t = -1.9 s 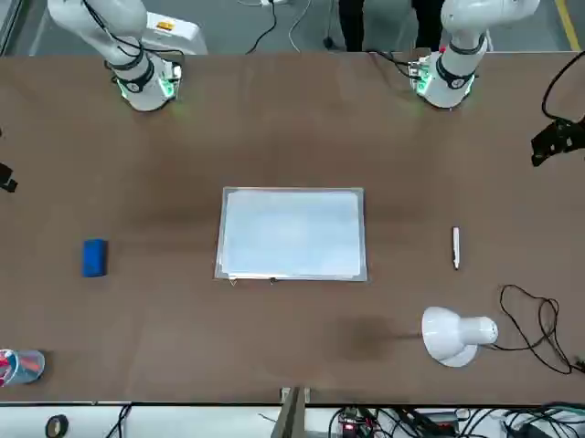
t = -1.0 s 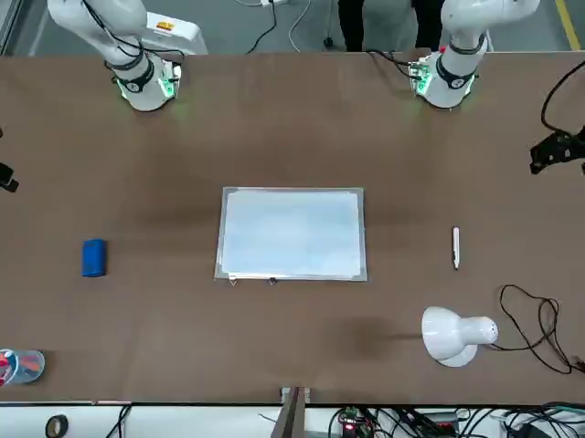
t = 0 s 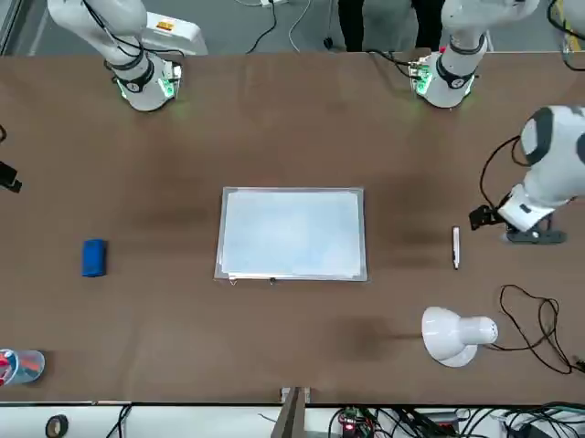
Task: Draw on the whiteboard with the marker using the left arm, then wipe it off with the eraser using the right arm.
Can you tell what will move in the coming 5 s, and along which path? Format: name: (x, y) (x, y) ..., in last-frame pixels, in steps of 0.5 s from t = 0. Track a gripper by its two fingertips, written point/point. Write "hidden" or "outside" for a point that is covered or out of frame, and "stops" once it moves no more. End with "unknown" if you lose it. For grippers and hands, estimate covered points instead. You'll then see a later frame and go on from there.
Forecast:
white marker with blue end: (456, 247) (456, 247) (456, 247) (456, 247) (456, 247) (456, 247) (455, 247) (455, 248) (455, 249) (454, 251) (417, 235)
right gripper: (473, 229)/(471, 214) (464, 232)/(463, 218) (456, 236)/(454, 222) (449, 239)/(448, 226) (449, 242)/(448, 229) (450, 242)/(449, 229) (450, 242)/(449, 230) (450, 242)/(449, 230) (450, 243)/(449, 232) (450, 245)/(449, 235) (415, 235)/(413, 226)

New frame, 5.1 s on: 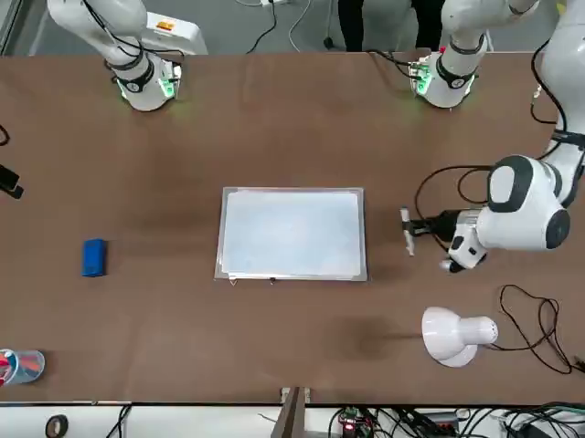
white marker with blue end: (408, 231) (349, 208) (304, 197) (285, 198) (277, 201) (275, 206) (274, 209) (275, 211) (277, 214) (280, 217) (282, 220)
right gripper: (406, 232)/(404, 224) (347, 209)/(346, 202) (303, 200)/(303, 193) (284, 202)/(284, 195) (276, 205)/(276, 198) (274, 210)/(274, 202) (273, 212)/(273, 204) (274, 214)/(274, 206) (276, 216)/(276, 208) (278, 219)/(278, 212) (281, 223)/(281, 216)

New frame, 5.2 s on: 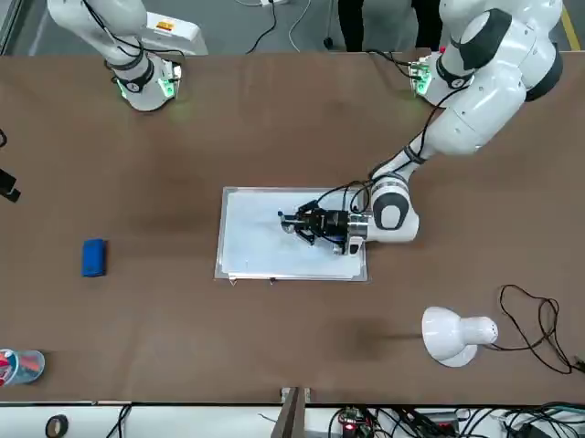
white marker with blue end: (283, 222) (286, 220) (289, 218) (292, 219) (294, 222) (297, 226) (305, 227) (330, 223) (378, 219) (419, 220) (444, 233)
left gripper: (16, 202)/(20, 193) (15, 202)/(20, 193) (15, 202)/(19, 193) (14, 203)/(19, 193) (14, 204)/(18, 194) (15, 204)/(19, 195) (15, 206)/(19, 197) (16, 218)/(20, 209) (31, 242)/(33, 231) (59, 255)/(61, 237) (76, 254)/(77, 238)
right gripper: (282, 224)/(282, 217) (285, 222)/(284, 215) (288, 220)/(287, 213) (291, 221)/(291, 214) (292, 225)/(292, 217) (295, 229)/(295, 221) (303, 230)/(302, 222) (328, 227)/(327, 218) (373, 221)/(369, 211) (407, 218)/(405, 209) (435, 227)/(433, 216)

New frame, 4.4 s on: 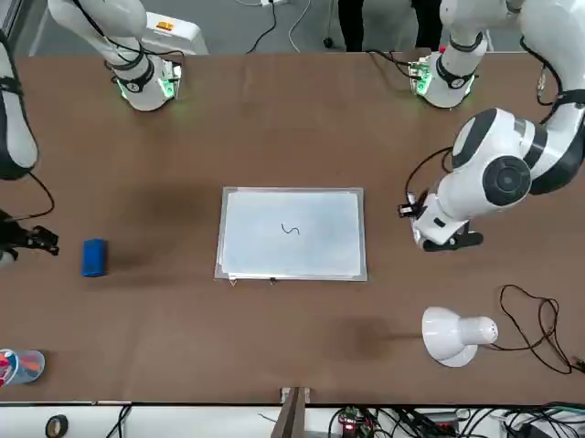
white marker with blue end: (414, 217) (439, 230) (463, 244) (458, 243) (452, 243) (448, 243) stops
left gripper: (56, 255)/(58, 237) (72, 254)/(74, 238) (89, 253)/(90, 239) (89, 255)/(91, 241) (90, 257)/(91, 243) (91, 258)/(92, 245) (93, 258)/(94, 245) (98, 258)/(99, 245) (99, 260)/(100, 246) stops
right gripper: (401, 216)/(399, 207) (429, 225)/(427, 215) (457, 234)/(455, 223) (451, 234)/(449, 224) (445, 235)/(443, 225) (440, 235)/(439, 226) (439, 235)/(437, 226) (438, 235)/(436, 226) (438, 242)/(437, 233) (449, 246)/(448, 235) (477, 245)/(476, 232)

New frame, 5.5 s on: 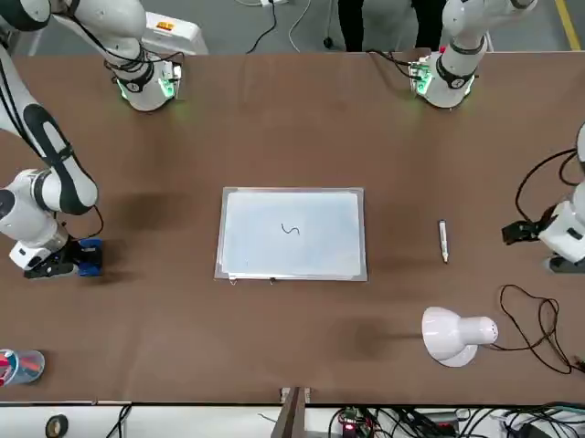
blue eraser: (90, 257) (104, 257) (119, 257) (146, 257) (194, 251) (234, 243) (258, 237) (264, 234) (267, 231) (271, 230) (275, 229)
left gripper: (99, 266)/(100, 249) (113, 267)/(114, 251) (127, 268)/(129, 253) (154, 269)/(157, 255) (200, 263)/(205, 248) (239, 253)/(245, 237) (265, 245)/(270, 228) (272, 241)/(277, 224) (276, 237)/(281, 221) (280, 236)/(285, 220) (284, 236)/(289, 220)
right gripper: (505, 244)/(504, 229) (526, 229)/(524, 210) (547, 214)/(544, 192) (557, 198)/(554, 172) (548, 182)/(546, 157) (537, 162)/(535, 136) (527, 146)/(525, 120) (523, 144)/(521, 119) (526, 150)/(524, 125) stops

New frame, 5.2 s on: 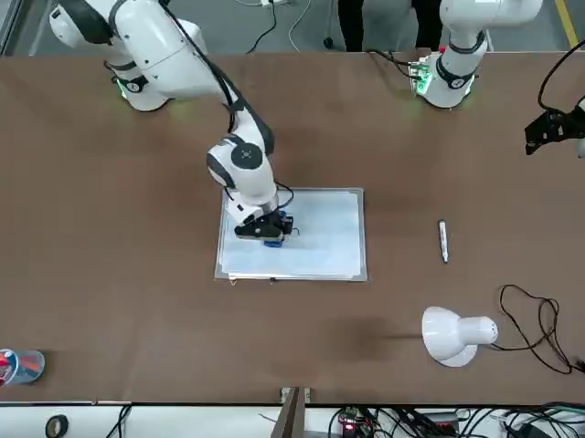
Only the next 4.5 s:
blue eraser: (276, 229) (293, 227) (306, 225) (308, 225) (299, 229) (283, 227) (266, 228) stops
left gripper: (285, 235)/(291, 220) (303, 233)/(308, 217) (318, 230)/(323, 214) (320, 231)/(326, 215) (307, 238)/(314, 224) (292, 236)/(298, 221) (276, 237)/(281, 222) stops

